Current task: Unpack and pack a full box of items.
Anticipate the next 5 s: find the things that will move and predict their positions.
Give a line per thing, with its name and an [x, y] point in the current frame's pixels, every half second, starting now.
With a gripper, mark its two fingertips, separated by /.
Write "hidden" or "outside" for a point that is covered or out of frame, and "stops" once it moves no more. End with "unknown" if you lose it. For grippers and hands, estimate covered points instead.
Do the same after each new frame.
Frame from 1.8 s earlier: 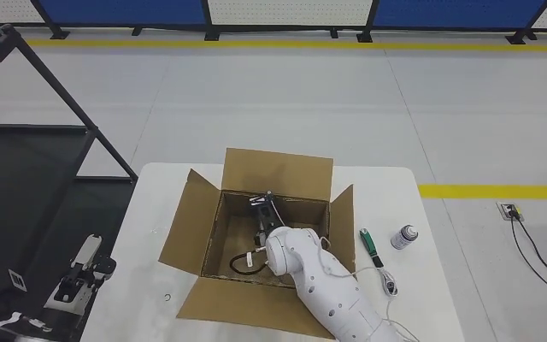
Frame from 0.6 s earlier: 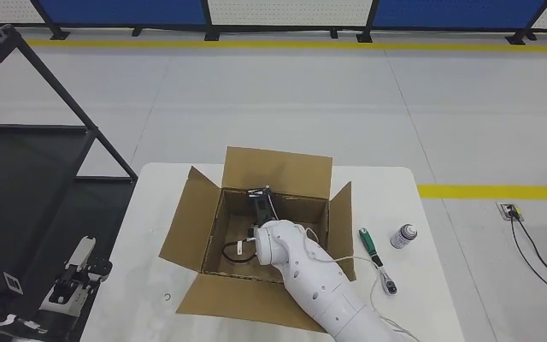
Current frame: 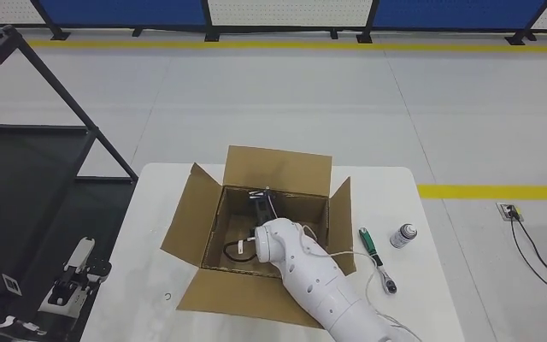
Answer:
robot's left gripper: [97, 261]/[86, 239] [100, 261]/[90, 239] [104, 260]/[97, 238] [103, 260]/[95, 238] [100, 262]/[90, 240] [99, 262]/[88, 241] [98, 264]/[86, 243] [97, 265]/[85, 244] [96, 265]/[85, 244] [104, 262]/[94, 241] [110, 259]/[102, 238]
robot's right gripper: [258, 231]/[269, 229] [256, 228]/[266, 227] [257, 229]/[267, 227] [265, 236]/[276, 233] [266, 243]/[277, 239] [257, 242]/[279, 234] [252, 240]/[289, 229] [250, 242]/[293, 230] [265, 236]/[275, 234] [264, 228]/[273, 226] [268, 220]/[279, 217]

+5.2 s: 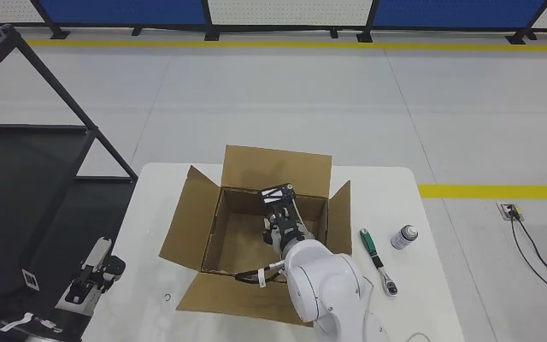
cylindrical metal part: hidden hidden hidden [406, 222] [422, 241] [421, 244] hidden hidden hidden hidden [411, 271]
robot's left gripper: [112, 260]/[104, 239] [114, 262]/[107, 242] [121, 259]/[117, 239] [121, 256]/[118, 236] stops
robot's right gripper: [268, 220]/[279, 217] [273, 208]/[285, 205] [355, 193]/[368, 194] [409, 218]/[421, 222] [418, 238]/[429, 244] [416, 238]/[427, 244] [417, 254]/[428, 260] [419, 263]/[430, 268] [412, 267]/[423, 271] [408, 268]/[419, 272] [400, 265]/[423, 273]

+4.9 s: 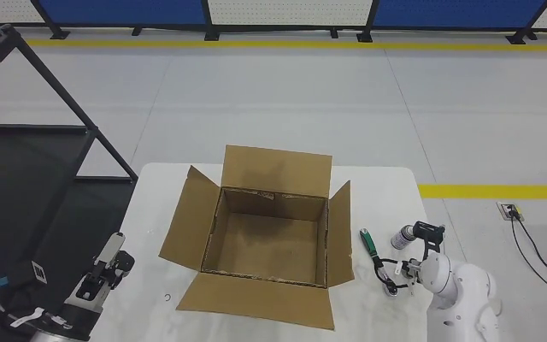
robot's left gripper: [121, 254]/[118, 234] [121, 254]/[118, 234] [121, 254]/[118, 234] [121, 254]/[118, 234] [122, 254]/[119, 234] [122, 256]/[119, 236] [120, 258]/[116, 239] [117, 262]/[111, 244] [118, 263]/[111, 245] [126, 259]/[122, 241] [135, 257]/[136, 238]
robot's right gripper: [403, 266]/[419, 272] [398, 257]/[441, 275] [400, 242]/[450, 251] [392, 237]/[443, 239] [379, 256]/[424, 246] [355, 291]/[397, 257] [340, 291]/[384, 257] [342, 276]/[390, 249] [368, 263]/[417, 242] [414, 261]/[460, 256] [406, 270]/[444, 268]

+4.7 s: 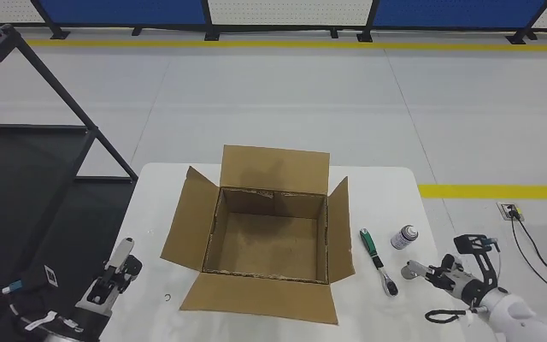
cylindrical metal part: [411, 271] [411, 271] [411, 271] [412, 271] [417, 263] [403, 254] [387, 251] hidden hidden hidden [239, 226]
robot's left gripper: [128, 259]/[127, 240] [136, 256]/[138, 238] [133, 257]/[129, 239] [133, 257]/[129, 239] [133, 257]/[129, 239] [133, 257]/[129, 239] [133, 257]/[129, 239] [128, 256]/[122, 238] [95, 274]/[77, 256] [92, 277]/[73, 260] [95, 275]/[77, 257]
robot's right gripper: [407, 264]/[447, 262] [406, 270]/[444, 268] [395, 273]/[437, 271] [398, 272]/[429, 271] [409, 265]/[417, 264] [394, 258]/[404, 251] [377, 255]/[386, 247] [350, 244]/[360, 234] [269, 245]/[278, 232] [251, 236]/[259, 226] [239, 234]/[247, 224]

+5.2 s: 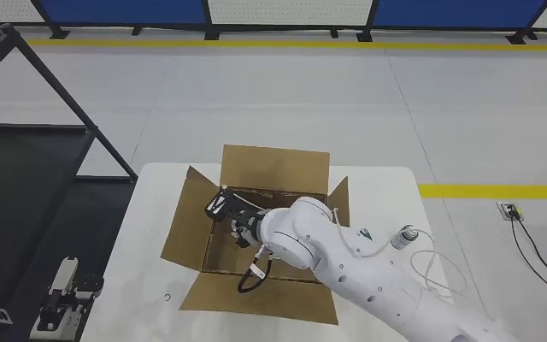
cylindrical metal part: [239, 226] [247, 225] [252, 223] [256, 224] [258, 225] [259, 226] hidden hidden [259, 226] stops
robot's right gripper: [236, 232]/[243, 223] [246, 233]/[254, 226] [250, 229]/[257, 222] [252, 231]/[260, 224] [248, 234]/[265, 218] [238, 234]/[265, 211] [231, 233]/[261, 204] [245, 232]/[292, 186] [267, 229]/[319, 186] [310, 211]/[368, 178] [380, 232]/[437, 213]

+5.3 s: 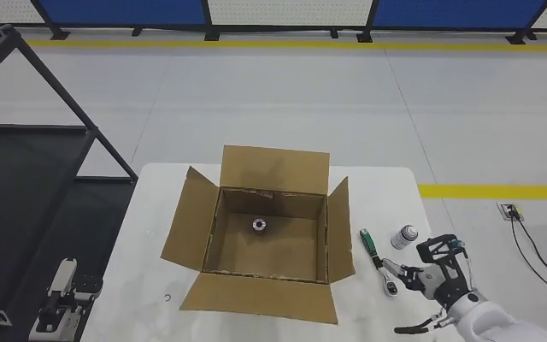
green-handled ratchet wrench: [378, 262] [378, 262] [378, 262] [378, 262] [378, 262] [378, 262] [378, 262] [381, 261] [389, 253] [385, 245] [384, 245]
robot's right gripper: [380, 263]/[430, 243] [375, 268]/[424, 248] [365, 269]/[411, 249] [370, 265]/[400, 254] [370, 264]/[391, 258] [370, 264]/[388, 259] [369, 265]/[387, 260] [377, 261]/[380, 261] [384, 254]/[387, 254] [378, 245]/[381, 243] [376, 245]/[380, 244]

